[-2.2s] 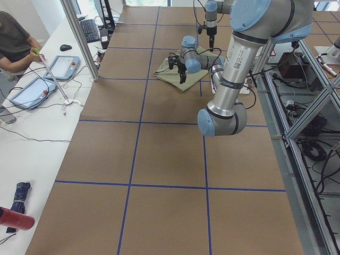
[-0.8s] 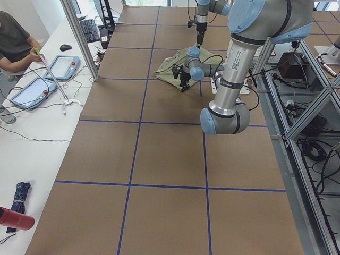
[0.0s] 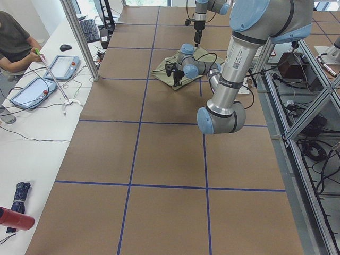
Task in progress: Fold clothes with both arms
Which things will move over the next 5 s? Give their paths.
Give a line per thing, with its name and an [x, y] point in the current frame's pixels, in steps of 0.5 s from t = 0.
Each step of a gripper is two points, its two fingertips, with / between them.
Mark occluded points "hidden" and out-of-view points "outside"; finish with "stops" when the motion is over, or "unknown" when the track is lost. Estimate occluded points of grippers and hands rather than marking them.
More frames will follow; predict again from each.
olive green shirt: [185, 67] [176, 72] [168, 75] [160, 76] [158, 77] stops
robot's left gripper: [172, 87]/[172, 87] [149, 89]/[149, 89] [128, 87]/[128, 87] [122, 84]/[122, 83] [118, 86]/[120, 79] [126, 86]/[129, 75] [131, 82]/[134, 71] stops
robot's right gripper: [196, 47]/[198, 44] [192, 45]/[195, 42] [191, 44]/[194, 42] [189, 47]/[192, 44] [185, 54]/[187, 51] [183, 65]/[184, 59] [186, 68]/[185, 60] [188, 69]/[186, 61] [188, 68]/[186, 61] [184, 65]/[182, 57] [183, 59]/[181, 51]

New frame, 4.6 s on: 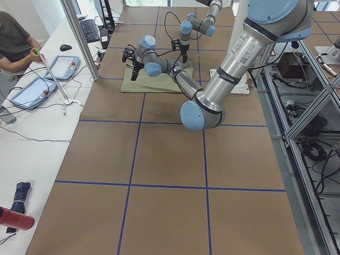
robot's right gripper: [184, 63]/[182, 55] [181, 59]/[179, 52] [181, 66]/[178, 59] [183, 69]/[180, 62] [181, 70]/[179, 67] [180, 70]/[179, 67] [179, 68]/[179, 68] [180, 64]/[180, 64] [181, 62]/[181, 61] [179, 64]/[177, 58] [176, 69]/[174, 63]

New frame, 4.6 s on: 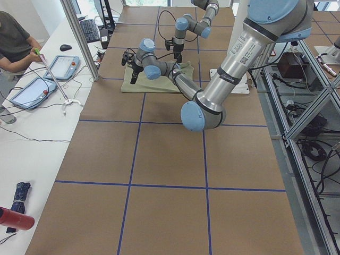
robot's right gripper: [178, 67]/[175, 60] [176, 70]/[174, 64] [175, 69]/[174, 67] [176, 71]/[175, 69] [177, 72]/[176, 70] [177, 71]/[176, 69] [177, 70]/[177, 70] [174, 67]/[174, 67] [175, 61]/[175, 61] [175, 59]/[173, 55] [171, 59]/[169, 53]

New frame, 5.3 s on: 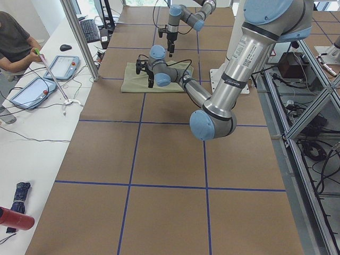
robot's left gripper: [155, 87]/[155, 75] [181, 88]/[177, 77] [189, 92]/[185, 83] [190, 93]/[186, 85] [192, 92]/[189, 86] [194, 91]/[191, 86] [194, 92]/[191, 87] [193, 90]/[192, 89] [193, 85]/[193, 84] stops
robot's right gripper: [171, 57]/[170, 51] [173, 54]/[172, 49] [173, 54]/[173, 49] [174, 54]/[173, 50] [174, 54]/[173, 50] [174, 54]/[173, 50] [174, 54]/[173, 50] [174, 54]/[173, 50] [180, 59]/[181, 54] [188, 65]/[191, 60] [190, 69]/[195, 64]

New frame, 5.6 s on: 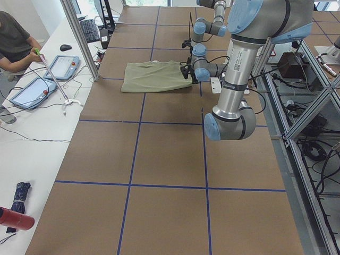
olive green shirt: [157, 76] [157, 76] [157, 76] [158, 76] [159, 76] [161, 76] [164, 76] [166, 77] [166, 78] [161, 79] [160, 79]
robot's left gripper: [194, 84]/[194, 83] [194, 84]/[194, 84] [194, 84]/[194, 84] [194, 84]/[194, 84] [194, 84]/[194, 84] [194, 83]/[194, 83] [198, 79]/[197, 79] [207, 75]/[207, 75] [193, 75]/[193, 74] [170, 77]/[170, 77] [154, 80]/[154, 79]
robot's right gripper: [189, 68]/[194, 63] [189, 69]/[194, 63] [189, 69]/[194, 64] [190, 69]/[193, 65] [191, 69]/[192, 67] [191, 67]/[191, 67] [196, 62]/[196, 62] [202, 57]/[203, 57] [187, 58]/[188, 58] [164, 60]/[164, 60] [151, 62]/[152, 62]

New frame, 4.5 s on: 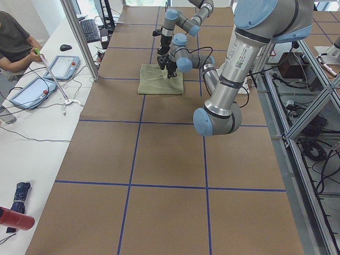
robot's left gripper: [170, 77]/[170, 77] [154, 80]/[153, 79] [142, 86]/[140, 82] [133, 92]/[130, 81] [111, 111]/[114, 99] [103, 150]/[113, 137] [116, 178]/[126, 160] [129, 195]/[136, 176] [134, 185]/[140, 167] [135, 181]/[141, 163] [137, 182]/[142, 164]
robot's right gripper: [163, 60]/[164, 60] [151, 62]/[151, 62] [146, 65]/[148, 64] [138, 59]/[144, 55] [133, 34]/[137, 30] [145, 12]/[145, 6] [156, 7]/[155, 2] [161, 6]/[161, 1] [164, 5]/[165, 1] [168, 5]/[169, 1] [169, 5]/[170, 1]

